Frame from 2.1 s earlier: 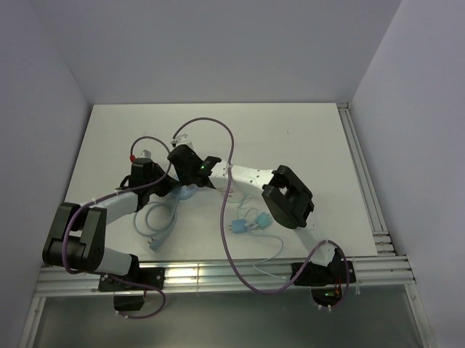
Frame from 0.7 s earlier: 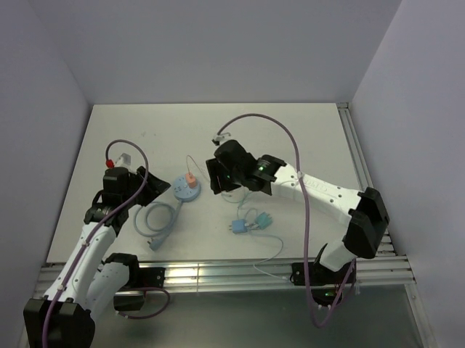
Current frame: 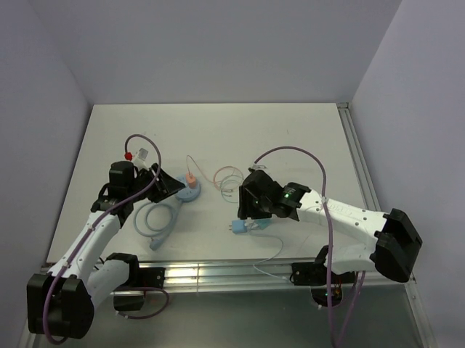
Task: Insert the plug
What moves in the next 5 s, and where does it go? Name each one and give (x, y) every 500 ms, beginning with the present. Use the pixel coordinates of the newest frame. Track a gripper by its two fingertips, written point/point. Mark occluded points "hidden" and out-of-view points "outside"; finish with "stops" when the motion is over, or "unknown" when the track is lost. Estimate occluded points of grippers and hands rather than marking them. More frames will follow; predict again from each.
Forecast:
blue charger with cable: (239, 226) (239, 226) (239, 226) (239, 226) (236, 206) (243, 173) (270, 125) (308, 86) (338, 23) (364, 4) (369, 18)
teal charger with cable: (263, 220) (263, 220) (263, 220) (263, 220) (264, 218) (260, 210) (245, 193) (250, 186) (258, 190) (259, 190) (261, 193)
robot's left gripper: (177, 190)/(184, 185) (178, 191)/(185, 186) (178, 191)/(185, 186) (178, 188)/(185, 184) (177, 189)/(184, 184) (180, 182)/(186, 179) (183, 177)/(189, 175) (186, 176)/(191, 175) (186, 176)/(192, 174) (188, 174)/(195, 172) (224, 155)/(239, 158)
robot's right gripper: (239, 215)/(252, 214) (245, 215)/(257, 215) (250, 213)/(261, 213) (250, 211)/(261, 211) (250, 209)/(250, 209) (237, 155)/(237, 155) (269, 84)/(269, 84) (331, 43)/(331, 43) outside outside outside

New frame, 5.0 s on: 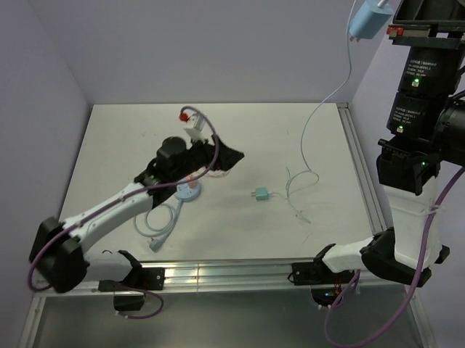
blue charger with cable: (370, 20) (365, 31) (361, 41) (364, 45) (375, 51) (373, 51) (369, 52) (368, 56) (386, 54) hidden hidden
teal charger with cable: (262, 194) (260, 196) (262, 194) (262, 194) (262, 194) (262, 194) (262, 194) (262, 194) (241, 185) (194, 220) (92, 208)
robot's left gripper: (228, 151)/(243, 153) (269, 165)/(282, 162) (279, 183)/(292, 181) (283, 185)/(290, 184) (288, 176)/(289, 176) (275, 176)/(286, 173) (288, 174)/(298, 171) (293, 181)/(293, 181) (227, 156)/(227, 156) (192, 158)/(192, 158) (33, 153)/(33, 153)

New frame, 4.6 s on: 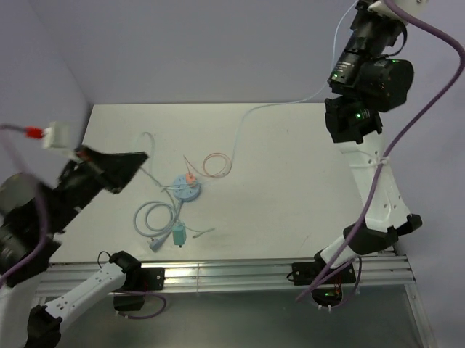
blue charger with cable: hidden hidden hidden hidden hidden (341, 63) (321, 87) (349, 122) (326, 152) (318, 169) (298, 173)
teal charger with cable: (179, 234) (59, 198) (89, 220) (79, 197) (77, 197) hidden (263, 133) (216, 168) (255, 143) (235, 147) (233, 146)
robot's left gripper: (146, 151)/(146, 151) (13, 155)/(13, 155) outside outside outside (93, 141)/(93, 141) (222, 122)/(222, 122) (235, 105)/(235, 105) (249, 88)/(249, 88) (238, 105)/(238, 105) (222, 112)/(229, 101)
robot's right gripper: outside outside (410, 18)/(410, 18) (417, 23)/(417, 23) (421, 30)/(421, 30) (350, 29)/(350, 29) (347, 49)/(347, 49) (374, 87)/(374, 87) (343, 121)/(343, 121) (336, 139)/(336, 139) (311, 142)/(311, 142)

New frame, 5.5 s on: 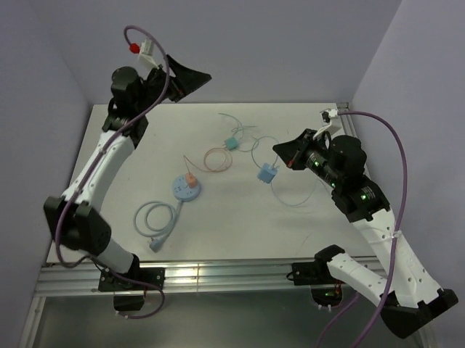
blue charger with cable: (267, 173) (255, 176) (247, 179) (240, 183) (238, 186) (238, 188) (238, 194) (233, 197) (231, 200) stops
robot's left gripper: (200, 84)/(210, 76) (220, 149)/(226, 154) (228, 172)/(230, 179) (232, 174)/(235, 184) (232, 176)/(238, 186) (237, 182)/(238, 186) (236, 189)/(236, 190) (231, 190)/(232, 191) (230, 196)/(230, 198) stops
robot's right gripper: (275, 146)/(275, 146) (256, 151)/(256, 151) (250, 152)/(250, 152) (245, 154)/(245, 154) (242, 157)/(242, 157) (242, 158)/(242, 158) (240, 161)/(245, 162) (240, 183)/(245, 181) (231, 192)/(234, 190) (232, 199)/(235, 195) (230, 203)/(232, 200)

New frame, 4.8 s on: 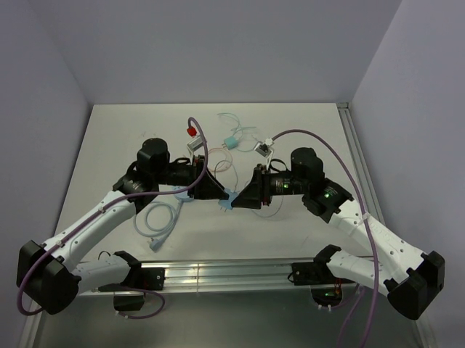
blue charger with cable: (228, 199) (227, 199) (227, 200) (229, 194) (234, 184) (227, 184) (218, 186) (208, 185) (205, 183) (209, 173) (209, 169)
robot's left gripper: (227, 193)/(228, 195) (227, 193)/(227, 195) (227, 194)/(227, 196) (224, 187)/(226, 196) (191, 160)/(193, 160) (168, 175)/(168, 175) (169, 194)/(169, 194) (176, 203)/(176, 203) (182, 206)/(182, 206) (208, 204)/(208, 204) (196, 187)/(197, 186)
robot's right gripper: (231, 204)/(234, 200) (229, 202)/(231, 199) (228, 199)/(230, 196) (228, 196)/(230, 193) (234, 182)/(239, 182) (227, 182)/(233, 182) (217, 184)/(223, 185) (203, 184)/(210, 185) (197, 183)/(203, 184) (204, 178)/(210, 179) (207, 168)/(213, 169)

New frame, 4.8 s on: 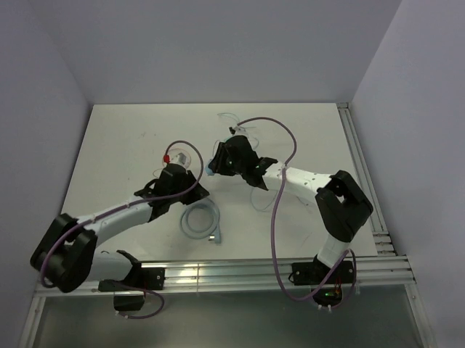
blue charger with cable: (212, 167) (201, 172) hidden hidden hidden hidden hidden hidden hidden hidden hidden
robot's left gripper: (205, 193)/(208, 192) (172, 199)/(172, 199) (169, 198)/(172, 195) (168, 199)/(173, 194) (168, 197)/(175, 190) (170, 198)/(177, 191) (171, 196)/(178, 189) (172, 196)/(178, 189) stops
robot's right gripper: (210, 166)/(216, 167) (193, 173)/(200, 172) (189, 173)/(196, 171) (188, 175)/(195, 173) (188, 173)/(195, 171) (185, 173)/(192, 171) (187, 175)/(194, 174) (190, 176)/(197, 176) (189, 177)/(196, 176) stops

